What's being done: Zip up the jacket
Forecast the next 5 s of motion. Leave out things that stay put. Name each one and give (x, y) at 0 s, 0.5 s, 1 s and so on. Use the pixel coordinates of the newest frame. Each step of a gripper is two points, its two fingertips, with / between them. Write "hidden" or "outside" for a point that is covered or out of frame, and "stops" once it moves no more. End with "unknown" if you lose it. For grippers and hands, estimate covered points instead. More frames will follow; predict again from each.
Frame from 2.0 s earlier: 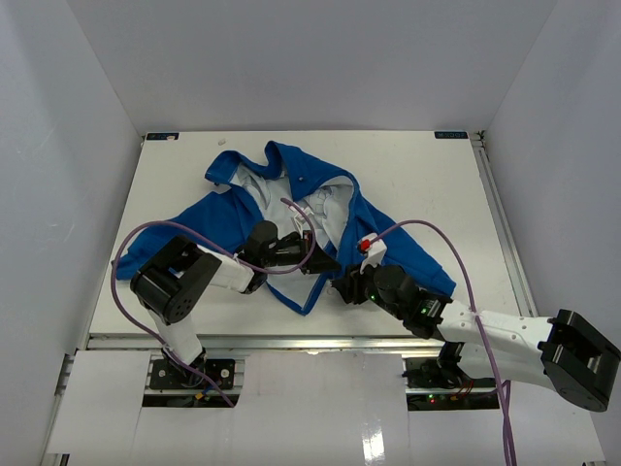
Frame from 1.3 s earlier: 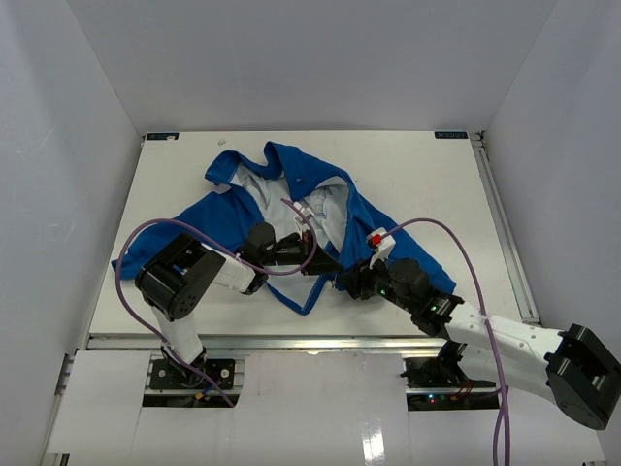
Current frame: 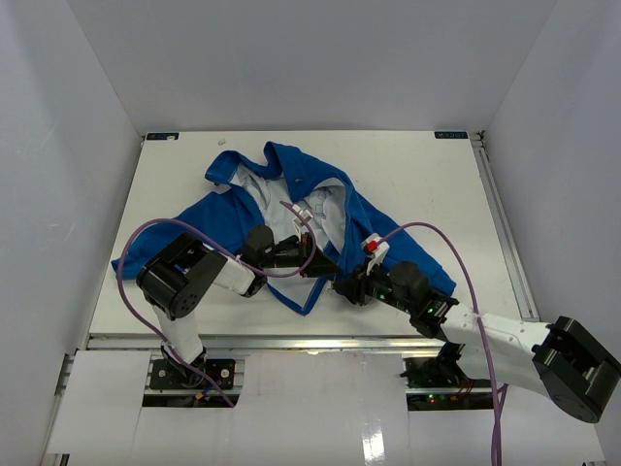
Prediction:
robot's left gripper: (342, 270)/(342, 270) (342, 268)/(342, 268) (342, 268)/(342, 268) (341, 268)/(341, 268) (319, 241)/(326, 244) (256, 231)/(268, 225) (249, 255)/(261, 249) (253, 280)/(264, 274) (265, 277)/(267, 276) (262, 232)/(262, 232) (296, 221)/(301, 219)
robot's right gripper: (333, 284)/(338, 280) (334, 285)/(338, 281) (335, 285)/(338, 283) (337, 284)/(337, 284) (342, 289)/(342, 289) (339, 290)/(339, 290) (339, 288)/(340, 288) (342, 286)/(342, 286) (342, 288)/(342, 288) (339, 291)/(339, 290) (337, 294)/(337, 294)

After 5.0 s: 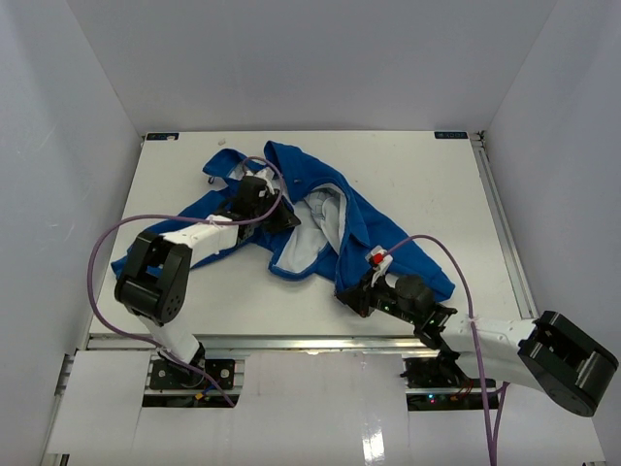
robot's left gripper: (294, 222)/(299, 220) (303, 218)/(313, 215) (274, 237)/(290, 237) (258, 267)/(274, 265) (266, 279)/(277, 278) (300, 229)/(309, 228) (307, 235)/(319, 232) (293, 253)/(306, 252) (279, 289)/(288, 288) (279, 299)/(289, 297) (289, 299)/(289, 299)

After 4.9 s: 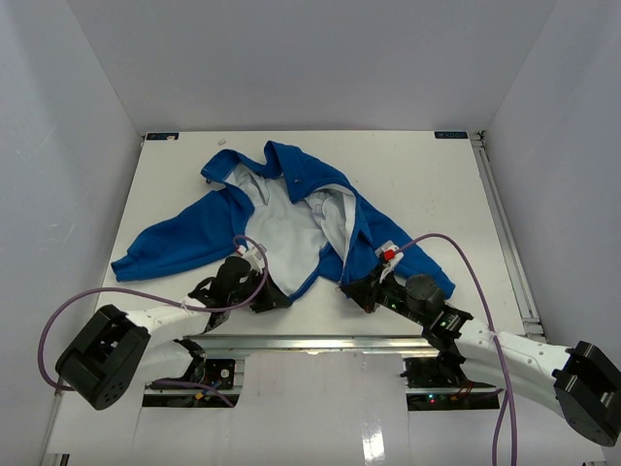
robot's left gripper: (290, 301)/(290, 301) (263, 257)/(263, 257) (255, 276)/(255, 276) (257, 278)/(257, 278) (259, 268)/(259, 268) (307, 246)/(307, 246) (304, 238)/(317, 237) (296, 227)/(302, 225) (267, 245)/(280, 237) (266, 246)/(282, 237) (232, 290)/(246, 278)

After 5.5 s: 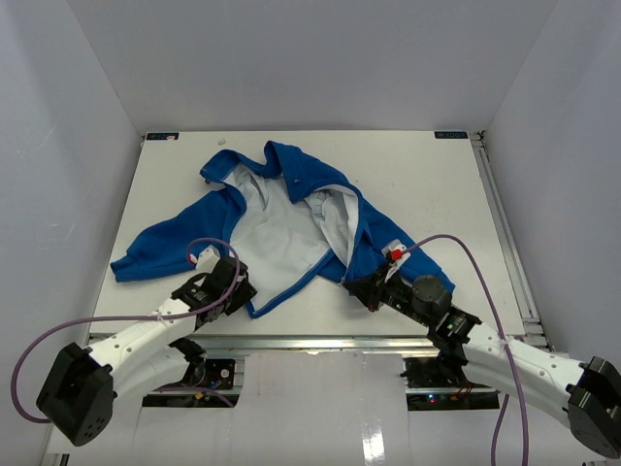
robot's left gripper: (241, 299)/(253, 289) (279, 248)/(291, 241) (295, 246)/(309, 241) (305, 241)/(318, 237) (267, 250)/(278, 245) (240, 288)/(240, 288) (228, 310)/(228, 310) (263, 283)/(263, 283) (277, 273)/(280, 271) (281, 273)/(288, 268) (285, 273)/(292, 268)

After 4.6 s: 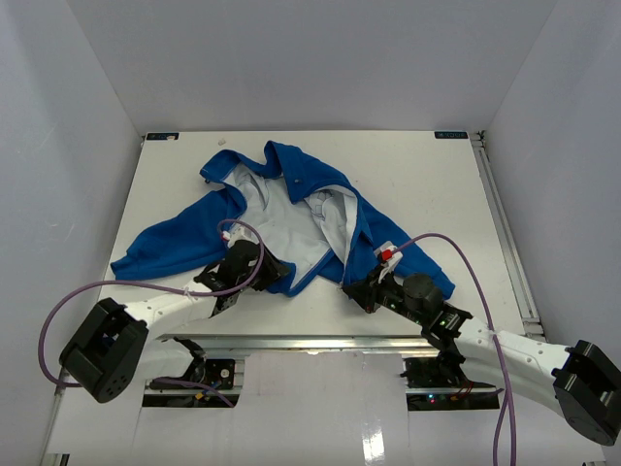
robot's left gripper: (280, 274)/(289, 268) (284, 274)/(291, 269) (273, 279)/(280, 274) (280, 282)/(288, 276) (281, 280)/(281, 280) (263, 295)/(270, 289) (275, 291)/(284, 283) (281, 290)/(290, 282) (278, 277)/(286, 268) (277, 284)/(286, 276) (277, 285)/(282, 279)

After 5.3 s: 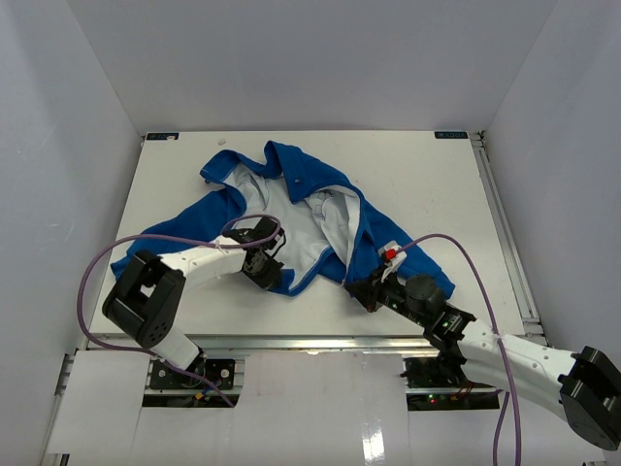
blue jacket with white lining: (289, 229) (289, 229) (289, 230) (289, 230) (289, 230) (289, 229) (286, 228) (285, 230) (283, 231) (282, 233) (280, 238)
robot's left gripper: (277, 284)/(277, 284) (263, 281)/(268, 275) (280, 288)/(288, 280) (284, 292)/(291, 285) (287, 290)/(287, 290) (275, 282)/(275, 282) (272, 281)/(272, 281) (284, 285)/(284, 285) (286, 288)/(286, 288) (292, 301)/(292, 301) (297, 306)/(297, 306)
robot's right gripper: (346, 285)/(346, 285) (346, 285)/(346, 285) (346, 285)/(346, 285) (346, 285)/(347, 285) (347, 285)/(347, 284) (344, 286)/(345, 286) (330, 283)/(331, 283) (317, 288)/(317, 288) (316, 293)/(316, 293) (315, 295)/(315, 295) (316, 301)/(316, 301)

